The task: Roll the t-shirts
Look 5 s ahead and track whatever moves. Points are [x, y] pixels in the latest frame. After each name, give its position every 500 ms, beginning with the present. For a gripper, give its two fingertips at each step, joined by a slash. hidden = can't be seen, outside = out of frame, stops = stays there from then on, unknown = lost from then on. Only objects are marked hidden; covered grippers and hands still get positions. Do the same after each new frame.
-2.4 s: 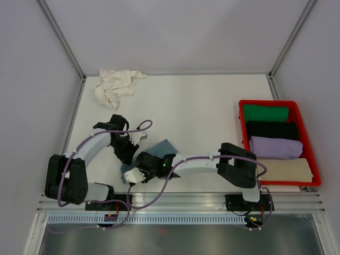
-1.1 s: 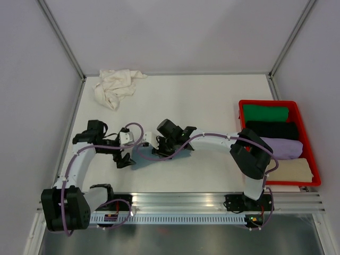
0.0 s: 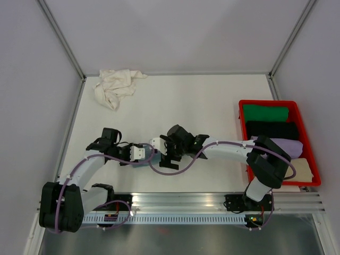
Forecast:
blue t-shirt: [158, 154] [158, 152] [158, 153] [158, 154] [158, 153] [160, 153] [172, 148] [187, 143] [198, 138] [217, 127] [242, 111]
robot's left gripper: [138, 155]/[138, 161] [138, 155]/[138, 160] [138, 155]/[138, 161] [135, 154]/[136, 161] [136, 153]/[137, 160] [136, 148]/[137, 162] [129, 144]/[131, 160] [128, 140]/[131, 156] stops
robot's right gripper: [166, 166]/[166, 149] [171, 156]/[172, 138] [163, 161]/[160, 144] [163, 161]/[160, 144] [164, 160]/[161, 143] [164, 157]/[162, 147] [178, 152]/[176, 145] [196, 143]/[195, 138] [205, 139]/[204, 134] [219, 127]/[218, 122] [247, 113]/[248, 108]

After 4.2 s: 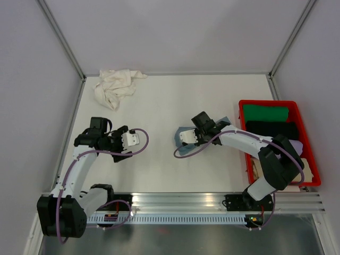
blue t-shirt: [201, 137] [226, 121] [251, 106] [263, 102] [265, 110] [270, 109] stops
robot's left gripper: [127, 140]/[130, 156] [127, 139]/[130, 155] [126, 137]/[129, 153] [124, 136]/[128, 152] [124, 131]/[128, 147] [124, 132]/[128, 148] [124, 130]/[128, 146] [124, 130]/[128, 146] [124, 129]/[128, 146] [119, 121]/[126, 137] [105, 95]/[120, 109]
robot's right gripper: [208, 136]/[207, 130] [228, 122]/[228, 117] [254, 109]/[256, 104] [266, 104]/[268, 98] [267, 117]/[269, 112] [276, 111]/[277, 106] [274, 117]/[274, 112] [273, 121]/[276, 108] [257, 117]/[260, 100] [255, 83]/[273, 69] [247, 74]/[265, 68]

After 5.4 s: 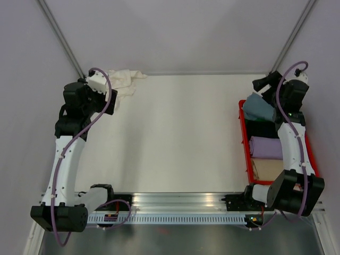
robot's left gripper: [94, 93]/[114, 100] [96, 91]/[115, 96] [101, 92]/[119, 97] [105, 97]/[122, 103] [104, 96]/[121, 102] [104, 94]/[121, 100] [103, 92]/[120, 98] [103, 88]/[120, 95] stops
robot's right gripper: [255, 81]/[266, 92] [258, 106]/[258, 123] [255, 106]/[254, 123] [256, 101]/[253, 118] [252, 96]/[250, 113] [252, 103]/[251, 119] [250, 109]/[251, 115] [247, 120]/[250, 124] [246, 117]/[258, 131] [294, 129]/[294, 129] [292, 133]/[292, 133]

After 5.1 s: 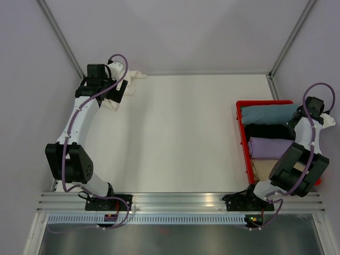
robot's left gripper: [104, 88]/[121, 95] [101, 89]/[118, 96] [99, 88]/[117, 96] [97, 82]/[114, 90] [96, 79]/[114, 88] stops
robot's right gripper: [293, 133]/[293, 133] [289, 128]/[289, 128] [296, 123]/[296, 123] [292, 120]/[295, 126] [292, 107]/[294, 124] [289, 114]/[289, 128] [288, 114]/[289, 120] [283, 110]/[284, 123] [290, 103]/[293, 119] [288, 112]/[288, 112] [285, 106]/[285, 106]

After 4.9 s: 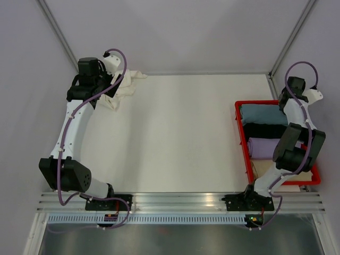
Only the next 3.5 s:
robot's left gripper: [95, 76]/[113, 86] [96, 79]/[114, 89] [96, 80]/[114, 90] [96, 80]/[113, 90] [95, 80]/[113, 90] [95, 87]/[113, 96] [103, 115]/[122, 121] [103, 117]/[121, 123]
robot's right gripper: [288, 111]/[288, 111] [253, 118]/[253, 118] [259, 108]/[259, 108] [285, 127]/[285, 127] [279, 110]/[279, 110] [254, 126]/[254, 126] [264, 135]/[275, 152] [266, 144]/[275, 162]

